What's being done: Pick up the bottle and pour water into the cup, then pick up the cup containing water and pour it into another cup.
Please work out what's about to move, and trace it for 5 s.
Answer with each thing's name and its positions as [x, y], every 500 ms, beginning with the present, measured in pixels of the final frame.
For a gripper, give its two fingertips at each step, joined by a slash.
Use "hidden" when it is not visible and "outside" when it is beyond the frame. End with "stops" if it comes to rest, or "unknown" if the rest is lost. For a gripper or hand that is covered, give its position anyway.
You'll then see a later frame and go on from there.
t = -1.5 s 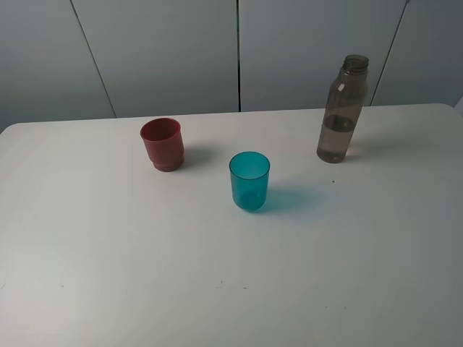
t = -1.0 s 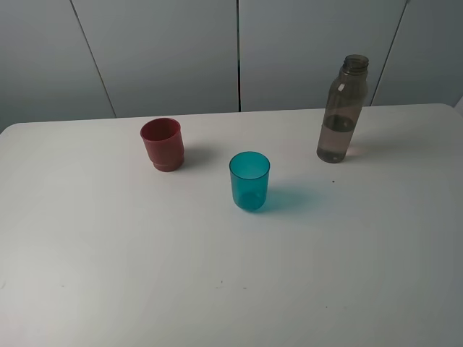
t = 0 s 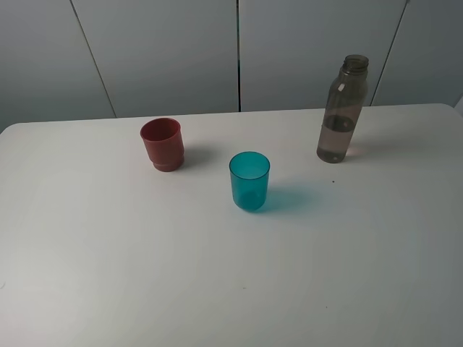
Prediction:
black robot gripper: outside outside outside outside [373, 111]/[383, 98] [345, 140]/[371, 127] [325, 147]/[360, 135] [321, 144]/[358, 133] [316, 128]/[354, 118] [315, 120]/[354, 113] [314, 134]/[354, 126]

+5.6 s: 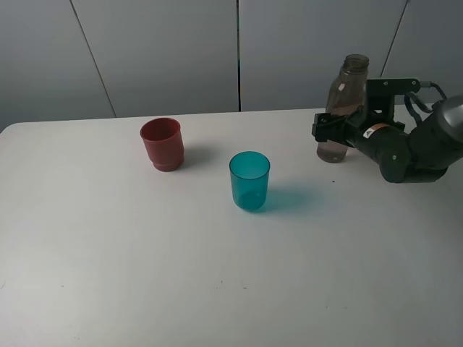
smoky transparent bottle: [343, 109] [343, 109] [343, 109] [343, 109] [344, 109] [334, 99] [320, 87] [303, 97] [296, 105] [293, 109] [292, 109]
black robot gripper: [313, 124]/[355, 116] [312, 126]/[355, 118] [312, 124]/[355, 116] [312, 122]/[355, 115] [318, 119]/[351, 114] [312, 112]/[342, 106] [299, 105]/[331, 96] [289, 115]/[313, 90] [290, 122]/[300, 87] [292, 125]/[291, 86] [292, 126]/[288, 87]

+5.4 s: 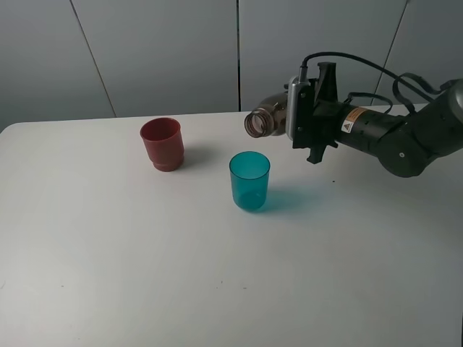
smoky transparent bottle: [292, 110] [292, 109] [292, 107] [294, 102] [295, 100] [296, 97] [296, 95] [297, 92] [297, 89] [297, 85] [294, 83]
black robot gripper: [292, 127]/[287, 87] [293, 125]/[286, 86] [293, 123]/[286, 84] [296, 118]/[287, 78] [298, 116]/[289, 75] [300, 113]/[288, 73] [301, 110]/[287, 70] [303, 107]/[287, 68] [304, 102]/[287, 65] [305, 98]/[285, 62] [305, 93]/[281, 60]

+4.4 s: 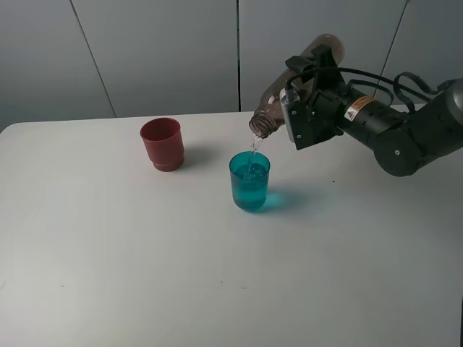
smoky transparent bottle: [297, 86] [294, 83] [291, 82] [290, 82] [282, 90] [316, 88] [349, 85] [350, 89] [344, 95] [343, 100] [343, 101]
black robot gripper: [305, 99]/[286, 62] [305, 94]/[282, 60] [305, 90]/[277, 59] [303, 90]/[278, 59] [286, 106]/[283, 63] [307, 102]/[320, 77] [328, 99]/[357, 91] [325, 101]/[358, 98] [321, 106]/[352, 103] [319, 110]/[352, 107] [318, 115]/[354, 110]

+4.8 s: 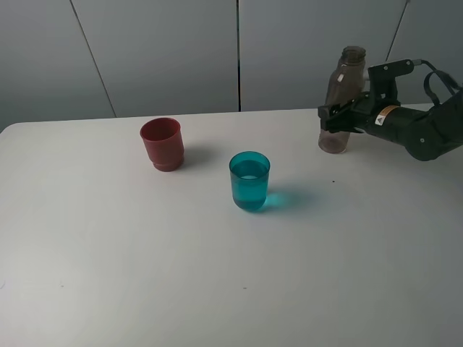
black robot gripper: [318, 111]/[354, 107] [318, 125]/[355, 118] [313, 158]/[347, 139] [304, 201]/[334, 167] [284, 203]/[311, 168] [263, 203]/[287, 167] [251, 200]/[274, 163] [247, 195]/[269, 155] [246, 195]/[266, 155] [238, 196]/[260, 155] [229, 196]/[253, 155]

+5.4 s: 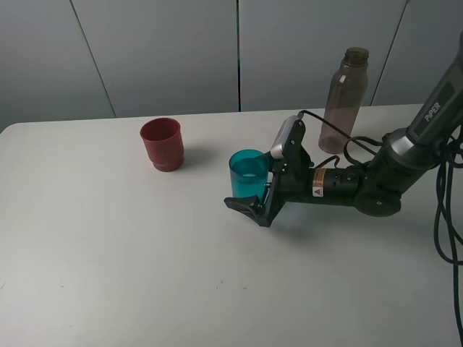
teal transparent cup: [249, 179] [248, 179] [245, 176] [245, 175] [240, 154] [225, 124] [210, 94] [195, 77] [184, 74] [178, 71] [172, 69]
black robot gripper: [224, 200]/[250, 158] [219, 196]/[245, 156] [220, 190]/[242, 159] [221, 187]/[241, 160] [215, 166]/[235, 140] [201, 134]/[221, 111] [185, 102]/[206, 82] [170, 83]/[191, 66] [160, 81]/[180, 62] [156, 84]/[175, 58] [153, 87]/[171, 55]

